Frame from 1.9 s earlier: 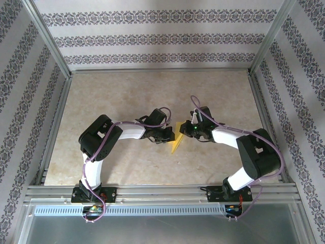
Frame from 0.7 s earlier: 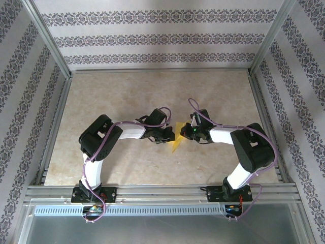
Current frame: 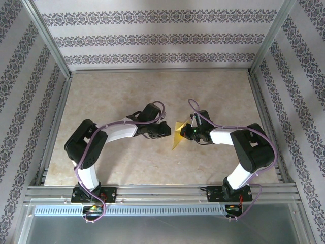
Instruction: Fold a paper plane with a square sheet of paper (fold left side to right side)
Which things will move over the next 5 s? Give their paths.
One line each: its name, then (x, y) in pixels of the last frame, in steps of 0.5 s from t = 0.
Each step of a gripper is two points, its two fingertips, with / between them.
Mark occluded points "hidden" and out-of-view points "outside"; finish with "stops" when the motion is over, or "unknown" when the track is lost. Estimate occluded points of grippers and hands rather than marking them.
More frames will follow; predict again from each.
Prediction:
robot's left gripper: (169, 135)/(171, 134) (174, 142)/(175, 142) (176, 144)/(176, 144) (175, 146)/(176, 146) stops
robot's right gripper: (181, 134)/(181, 134) (181, 134)/(181, 134) (181, 134)/(181, 134) (181, 134)/(181, 134) (181, 134)/(181, 134) (185, 129)/(185, 129) (181, 134)/(182, 134) (181, 133)/(181, 134) (184, 130)/(184, 130) (193, 120)/(193, 121) (191, 120)/(191, 120)

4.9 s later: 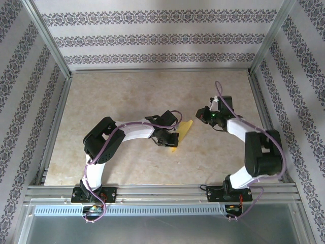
yellow folded paper: (182, 133) (182, 133) (181, 133) (179, 134) (178, 134) (177, 134) stops
robot's left gripper: (175, 147)/(175, 147) (175, 147)/(175, 147) (175, 147)/(175, 147) (171, 144)/(172, 144) (174, 148)/(175, 148) (174, 149)/(175, 149) (174, 150)/(174, 150) (174, 151)/(175, 151) (174, 152)/(175, 151) (174, 153)/(175, 153) (173, 154)/(174, 154)
robot's right gripper: (195, 115)/(195, 115) (178, 133)/(179, 133) (178, 139)/(179, 139) (177, 139)/(177, 139) (176, 140)/(176, 140) stops

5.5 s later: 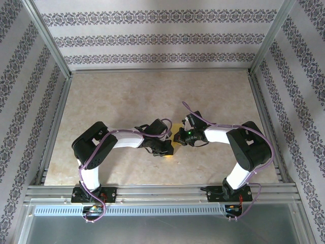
robot's left gripper: (172, 156)/(173, 156) (171, 158)/(172, 158) (169, 152)/(170, 152) (170, 151)/(171, 151) (172, 151)/(172, 151) (171, 151)/(172, 151) (171, 151)/(171, 151) (172, 147)/(172, 147) (177, 142)/(177, 142) (177, 143)/(177, 143) (170, 152)/(170, 152)
robot's right gripper: (174, 141)/(174, 141) (174, 141)/(174, 142) (174, 142)/(175, 142) (174, 142)/(174, 142) (173, 142)/(174, 142) (178, 130)/(178, 130) (178, 132)/(178, 132) stops

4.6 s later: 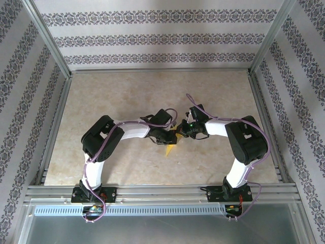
yellow folded paper: (174, 137) (173, 136) (173, 135) (174, 134) (174, 134) (173, 135) (169, 129) (163, 121) (159, 116) (158, 117) (156, 118)
robot's left gripper: (176, 144)/(176, 144) (168, 153)/(168, 153) (163, 153)/(163, 153) (141, 137)/(147, 136) (134, 137)/(141, 135) (132, 137)/(140, 135) (131, 132)/(139, 129) (140, 122)/(145, 119) (146, 118)/(149, 116) (148, 117)/(151, 116) (150, 117)/(150, 117)
robot's right gripper: (176, 133)/(177, 133) (176, 133)/(176, 133) (174, 127)/(176, 128) (171, 126)/(180, 130) (168, 130)/(176, 134) (172, 134)/(176, 136) (178, 129)/(178, 129) (170, 118)/(170, 118) (165, 117)/(165, 117) (165, 118)/(165, 118) (164, 119)/(167, 120)

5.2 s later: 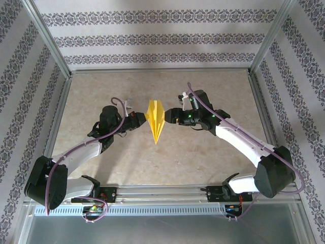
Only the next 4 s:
yellow folded paper: (156, 118) (154, 126) (158, 131) (159, 132) (160, 133) (160, 134) (161, 134) stops
robot's left gripper: (148, 117)/(148, 117) (147, 124)/(147, 123) (150, 128)/(150, 128) (152, 129)/(152, 129) (152, 130)/(153, 130) (153, 131)/(153, 131) (154, 132)/(154, 132) stops
robot's right gripper: (164, 117)/(172, 119) (156, 132)/(165, 132) (153, 136)/(162, 137) (154, 137)/(163, 138) (156, 136)/(166, 137) (158, 138)/(165, 139) (159, 139)/(164, 140) (159, 141)/(162, 142) (162, 142)/(166, 142)

